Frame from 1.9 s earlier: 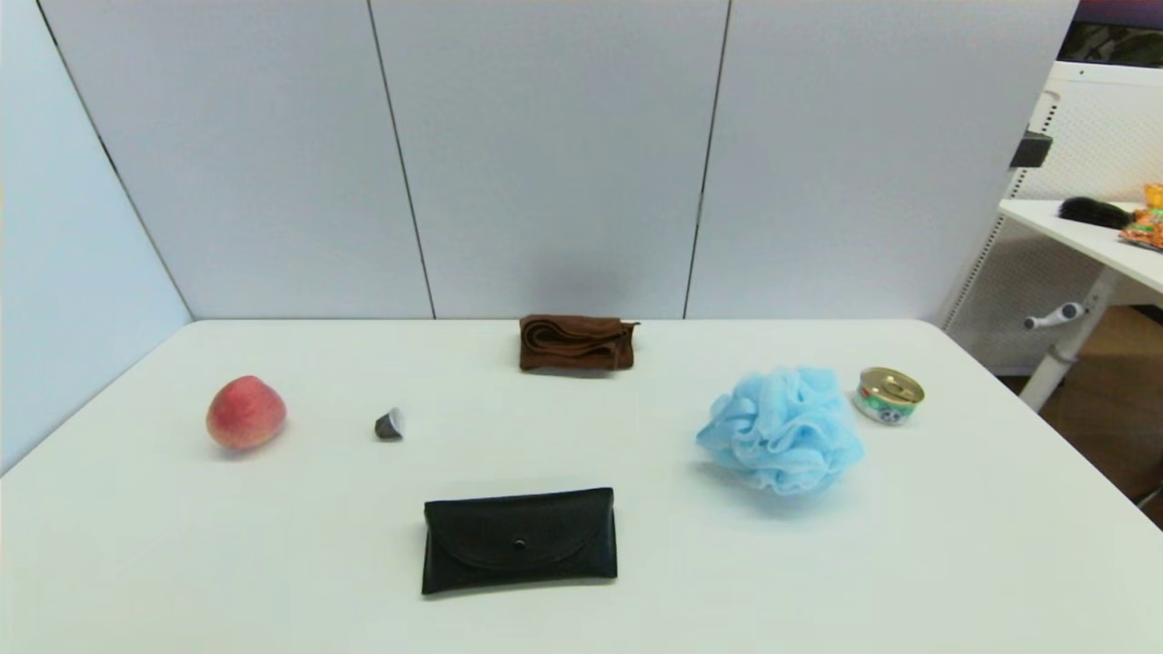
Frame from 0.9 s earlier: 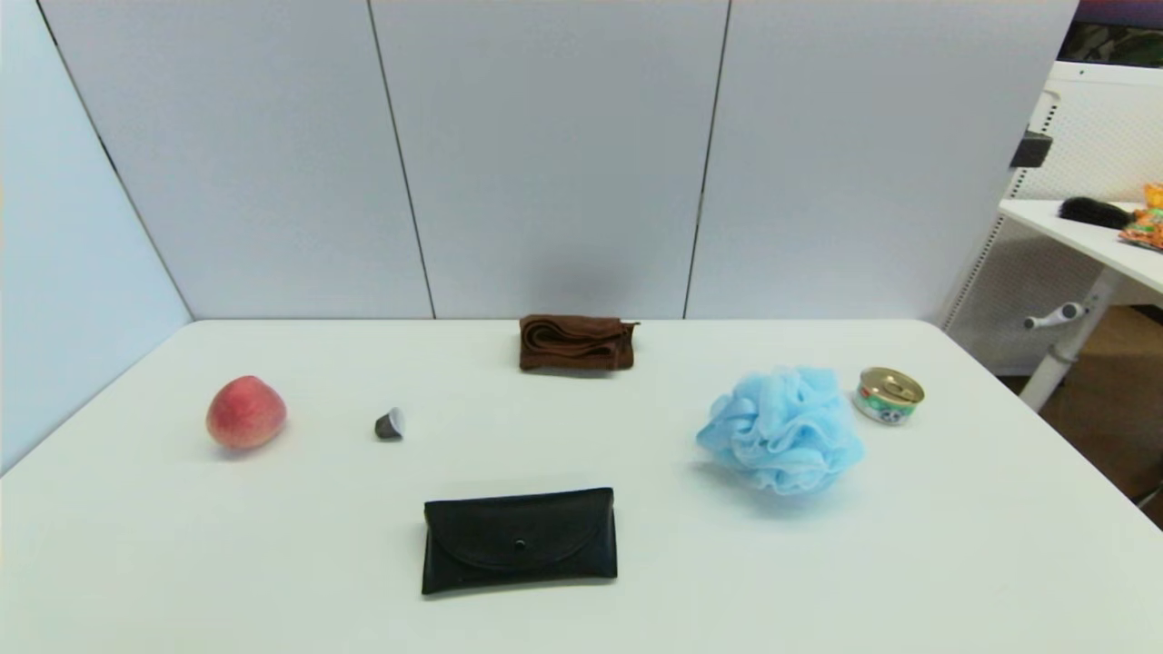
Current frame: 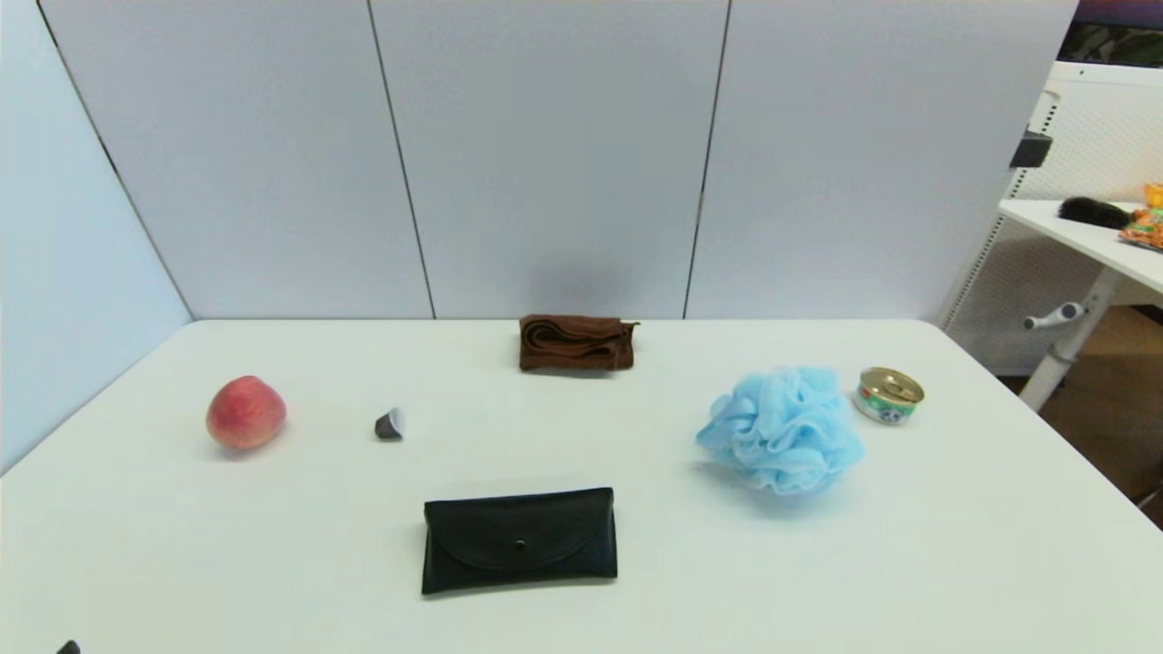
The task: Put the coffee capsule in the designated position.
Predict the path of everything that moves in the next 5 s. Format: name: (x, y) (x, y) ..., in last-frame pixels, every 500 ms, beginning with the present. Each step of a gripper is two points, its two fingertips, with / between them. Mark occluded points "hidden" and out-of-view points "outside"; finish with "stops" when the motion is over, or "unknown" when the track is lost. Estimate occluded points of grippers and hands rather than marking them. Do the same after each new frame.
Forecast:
robot's left gripper: outside/(73, 641) (21, 443)/(159, 469) (277, 404)/(368, 434) (349, 408)/(430, 432) (347, 410)/(428, 429) (351, 393)/(433, 401) (347, 409)/(431, 412) (365, 415)/(449, 415) (365, 408)/(450, 412) (360, 413)/(445, 416) (338, 427)/(426, 417)

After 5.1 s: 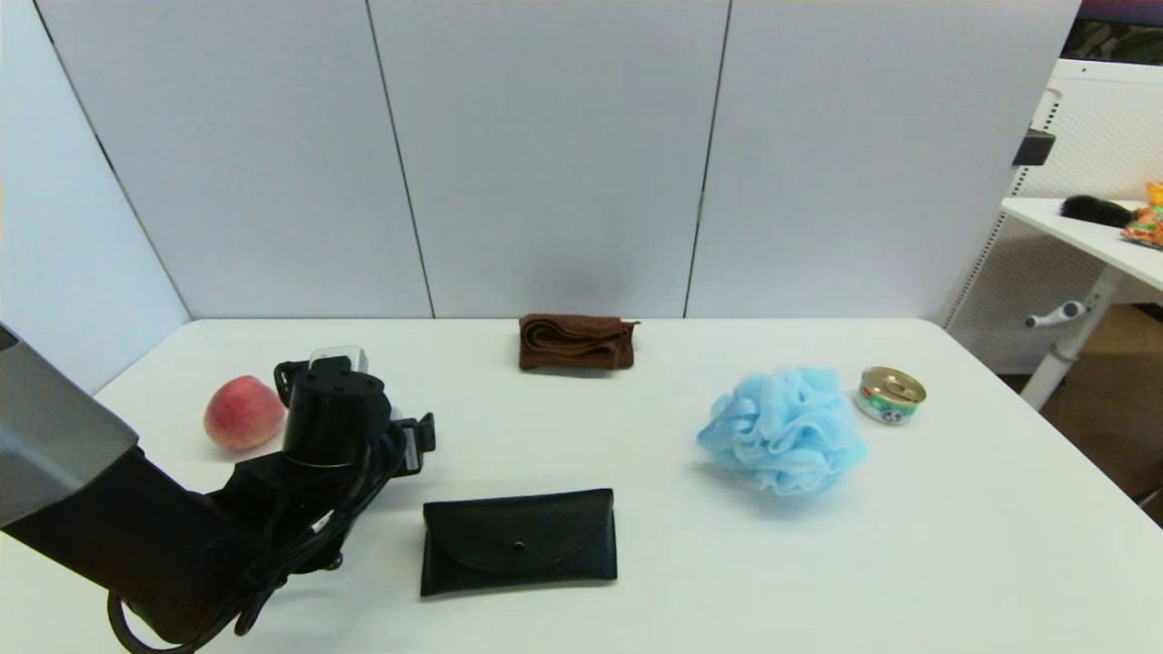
robot's left gripper: (336, 429)/(424, 419) (333, 439)/(422, 426) (342, 432)/(427, 416) (341, 433)/(426, 416) (338, 428)/(423, 413) (340, 429)/(424, 414) (340, 431)/(425, 417) (337, 434)/(422, 419) (339, 436)/(425, 422) (356, 433)/(409, 424) (374, 430)/(392, 427)

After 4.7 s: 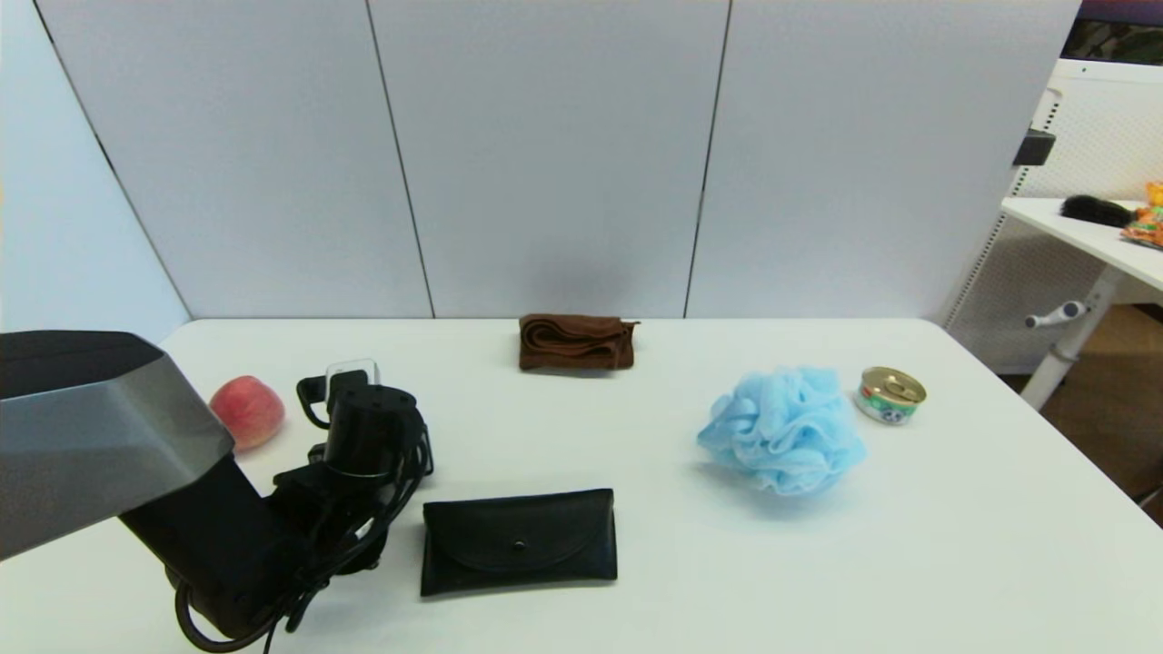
small dark coffee capsule: hidden hidden hidden (278, 337) (234, 282) hidden hidden hidden hidden (280, 369) (280, 369)
robot's left gripper: (364, 432)/(402, 426) (372, 428)/(391, 425) (345, 406)/(365, 403) (252, 343)/(275, 341) (220, 282)/(244, 284) (259, 270)/(278, 273) (257, 303)/(275, 306) (259, 326)/(276, 328) (261, 343)/(278, 344) (249, 346)/(289, 349) (221, 315)/(288, 320)

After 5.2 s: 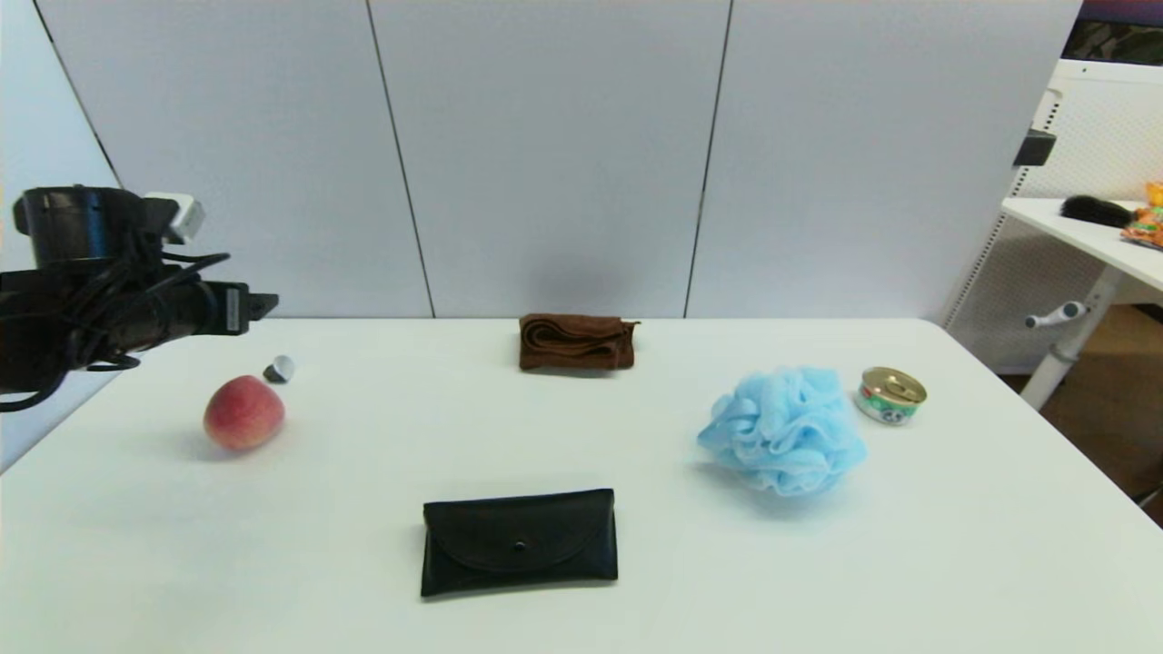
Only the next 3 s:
robot's left gripper: (194, 297)/(272, 303) (34, 273)/(162, 282) outside/(40, 485) outside/(84, 640) outside outside outside

